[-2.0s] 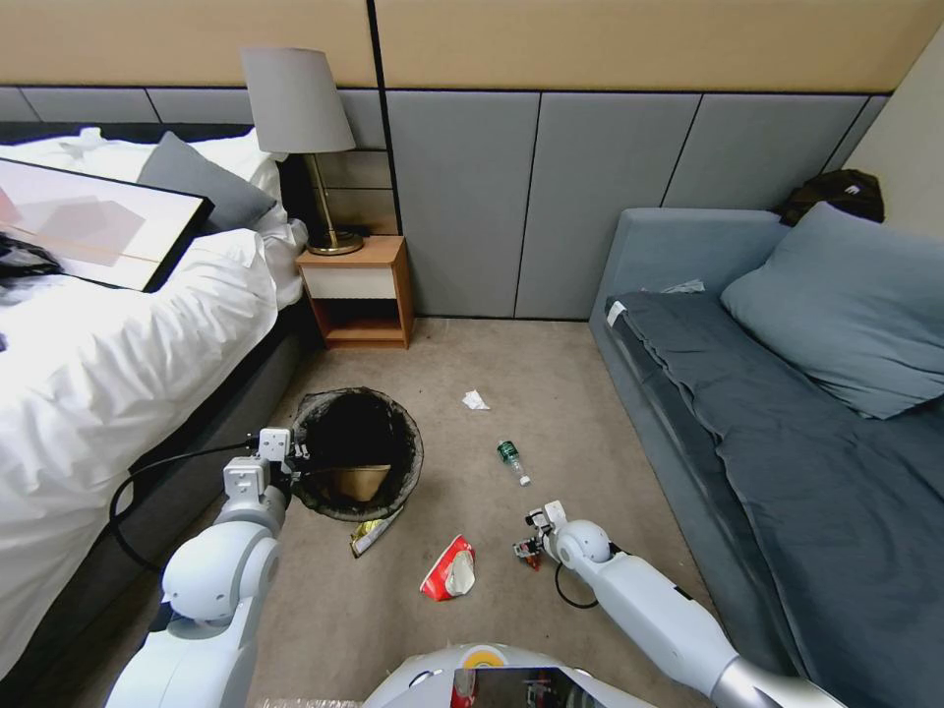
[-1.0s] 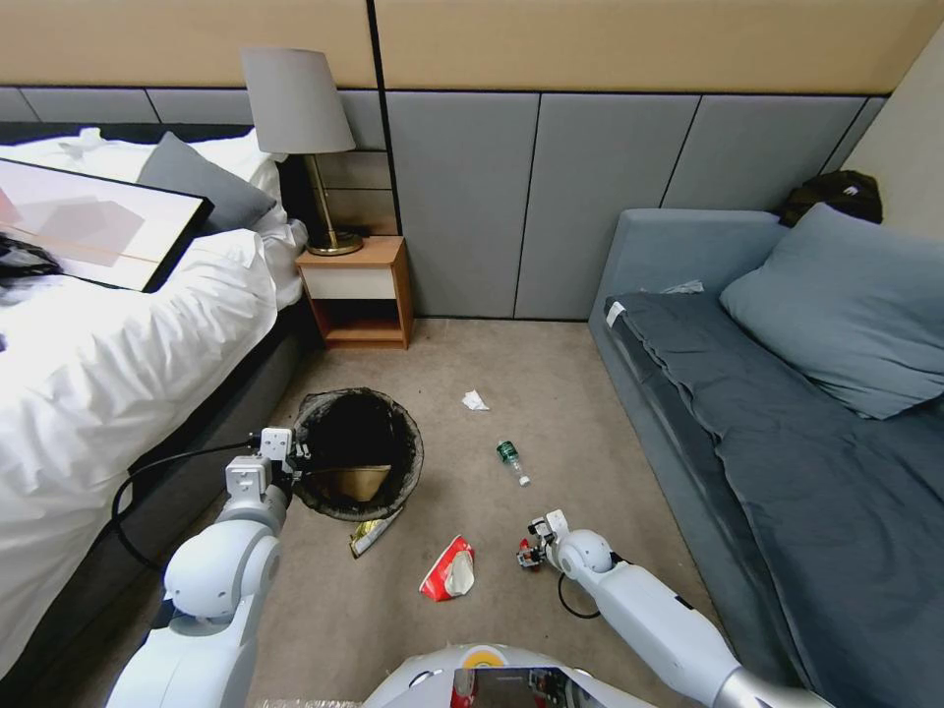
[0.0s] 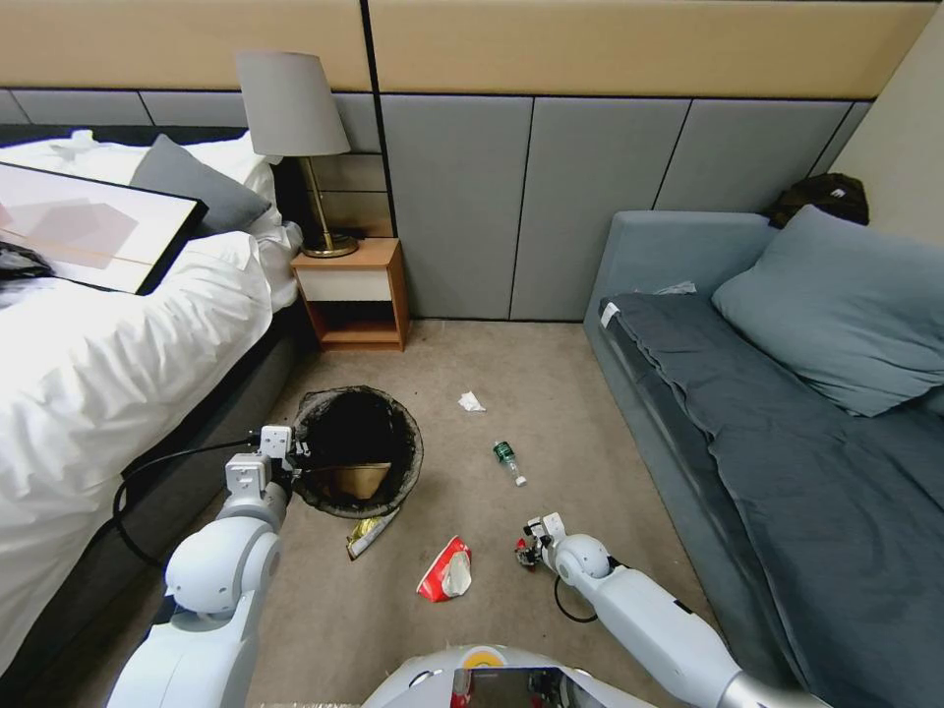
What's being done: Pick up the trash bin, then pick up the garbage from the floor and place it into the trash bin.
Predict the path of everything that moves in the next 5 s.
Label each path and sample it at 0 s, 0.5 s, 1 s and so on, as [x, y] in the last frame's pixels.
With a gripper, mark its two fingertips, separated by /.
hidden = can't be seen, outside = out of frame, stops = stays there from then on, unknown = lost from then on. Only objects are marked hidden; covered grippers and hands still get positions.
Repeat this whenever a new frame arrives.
small red wrapper: [525, 553] [527, 553] [529, 554] [530, 555] [533, 529] [538, 461] [515, 424] [448, 431] [381, 439] [348, 451] [365, 469]
robot's right gripper: [539, 554]/[518, 563] [539, 556]/[519, 565] [535, 559]/[524, 564] [529, 563]/[529, 563] [528, 558]/[528, 558] [545, 465]/[544, 466] [516, 355]/[516, 355] [424, 319]/[424, 319] [344, 393]/[343, 393] [342, 450]/[342, 450] [363, 443]/[351, 451]

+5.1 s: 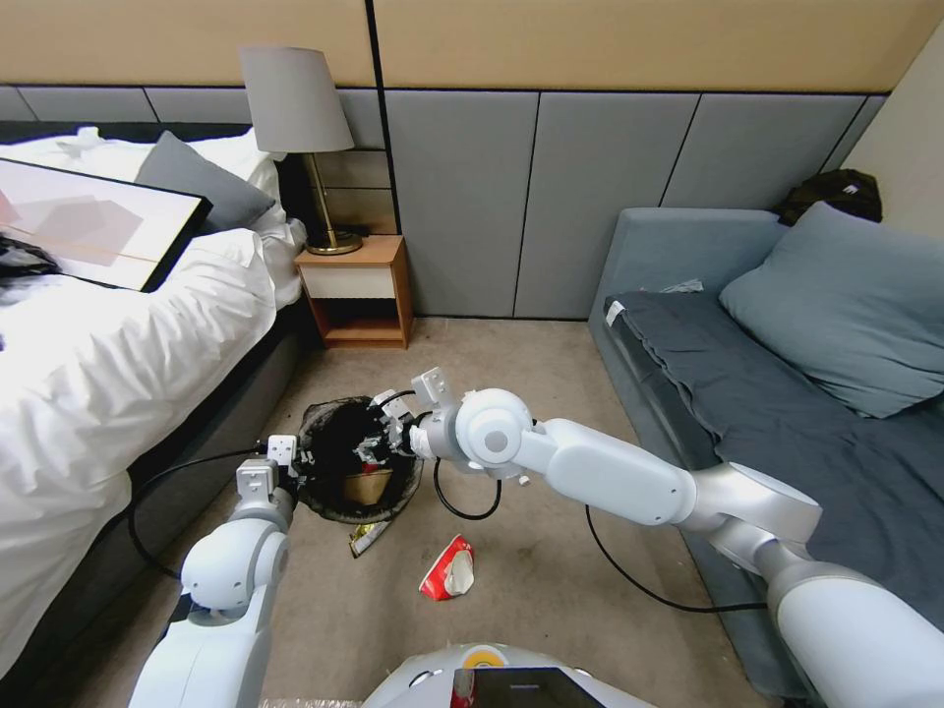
small red wrapper: [369, 472] [363, 501] [364, 502] [363, 503] [362, 502] [361, 504] [361, 507] [363, 510] stops
robot's right gripper: [366, 440]/[348, 451] [382, 425]/[339, 450] [380, 407]/[332, 430] [527, 344]/[487, 344] [564, 403]/[526, 401] [552, 457]/[514, 453] [521, 477]/[485, 473] [514, 519]/[476, 516] [496, 539]/[458, 535] [492, 541]/[455, 537] [489, 534]/[453, 532]

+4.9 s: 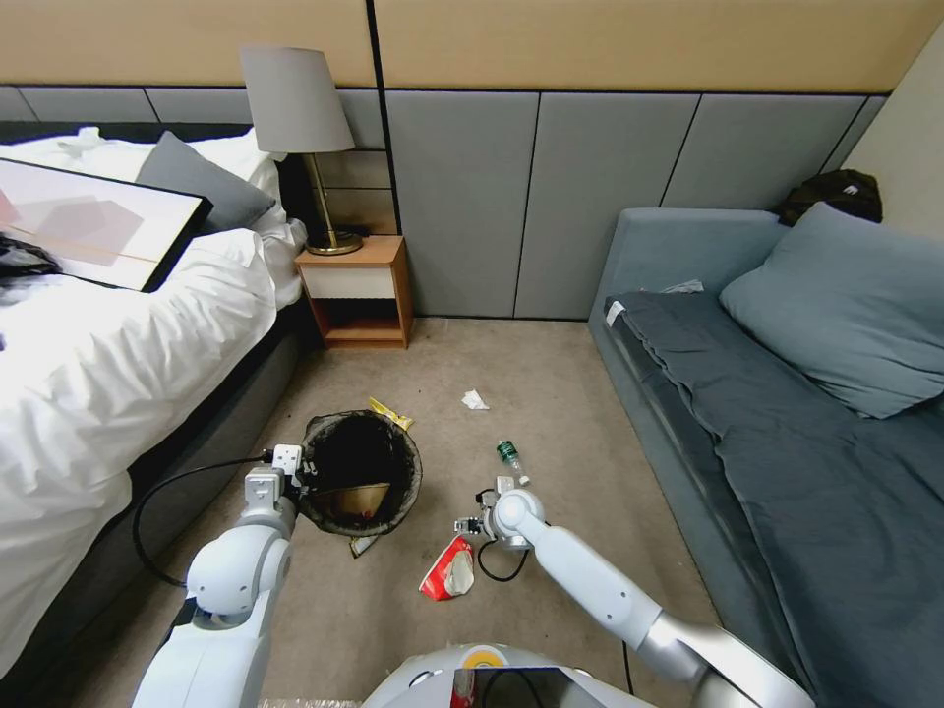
crushed red and white paper cup: [450, 571] [450, 571] [450, 576] [450, 576] [450, 575] [450, 575] [450, 575] [451, 577] [460, 561] [468, 545] [476, 530]
robot's right gripper: [490, 533]/[454, 531] [487, 552]/[451, 551] [487, 561]/[451, 562] [478, 572]/[441, 574] [479, 578]/[442, 581] [478, 574]/[444, 578] [479, 574]/[444, 577] [474, 572]/[449, 574] [458, 571]/[453, 571] [458, 571]/[458, 571] [486, 500]/[486, 500]

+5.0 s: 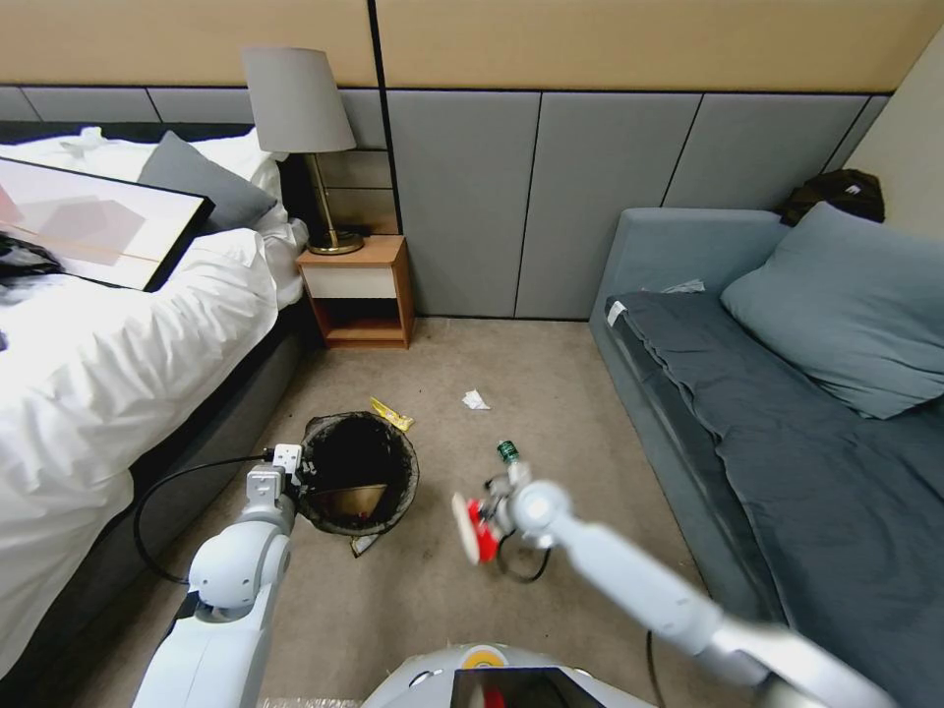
crushed red and white paper cup: [476, 530] [500, 452] [467, 379] [423, 375] [396, 415] [368, 455] [367, 498] [357, 505] stops
robot's right gripper: [486, 500]/[486, 500] [509, 429]/[509, 429] [468, 338]/[468, 338] [383, 362]/[382, 362] [350, 426]/[349, 426] [362, 444]/[361, 444] [380, 438]/[354, 449] [390, 428]/[341, 449] [403, 373]/[353, 389] [547, 244]/[495, 254] [681, 349]/[626, 353]

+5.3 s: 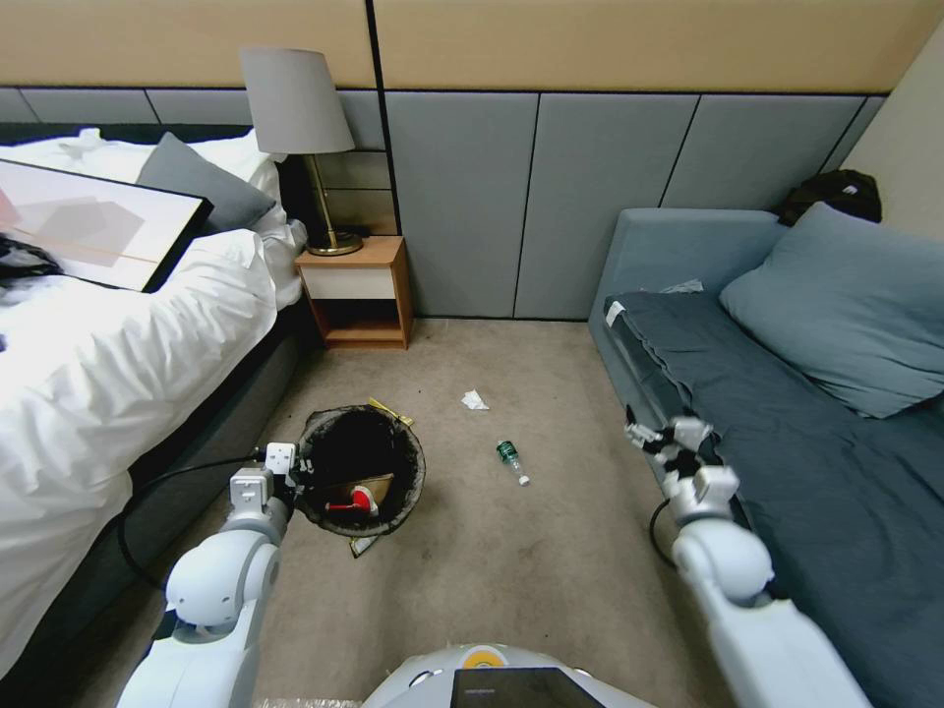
plastic bottle with green label: [512, 462] [512, 462] [512, 462] [512, 466] [515, 483] [516, 498] stops
robot's right gripper: [679, 414]/[623, 413] [668, 418]/[613, 417] [663, 421]/[609, 420] [656, 422]/[604, 421] [655, 422]/[603, 422] [656, 424]/[604, 423] [621, 389]/[575, 398] [557, 392]/[522, 403] [529, 421]/[499, 433] [531, 460]/[502, 473] [523, 477]/[494, 489]

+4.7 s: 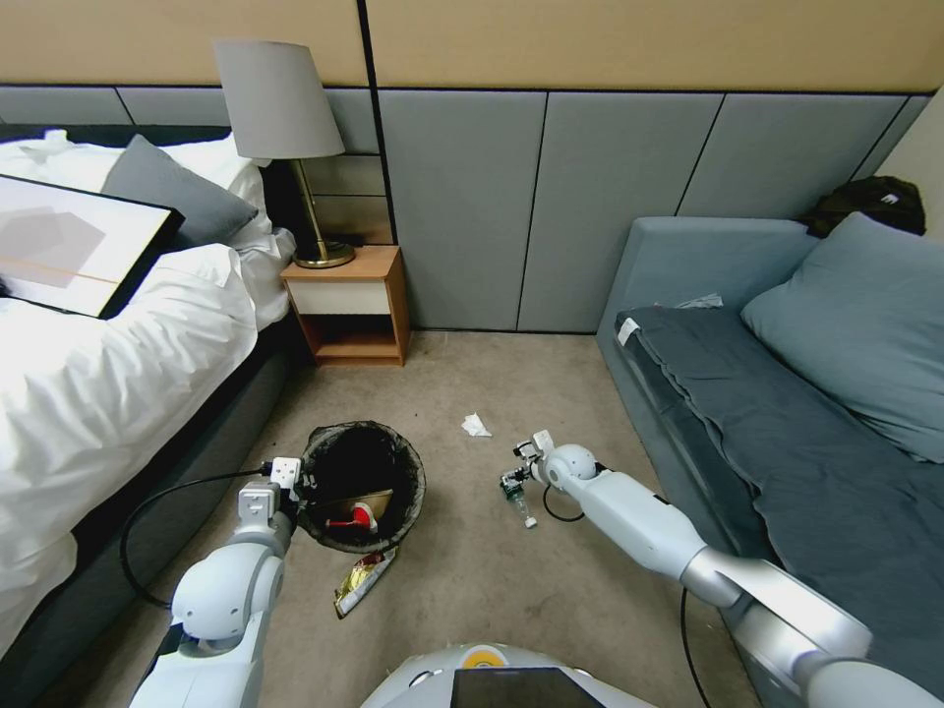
plastic bottle with green label: [516, 499] [516, 499] [516, 499] [516, 498] [515, 497] [518, 485] [529, 412] [436, 404] [342, 397] [327, 471] [352, 472]
robot's right gripper: [529, 469]/[500, 481] [521, 484]/[492, 495] [530, 490]/[501, 503] [524, 494]/[505, 502] [514, 497]/[508, 499] [517, 478]/[511, 481] [529, 410]/[522, 412] [458, 350]/[450, 353] [346, 402]/[335, 409] [330, 466]/[320, 474] [356, 470]/[347, 476]

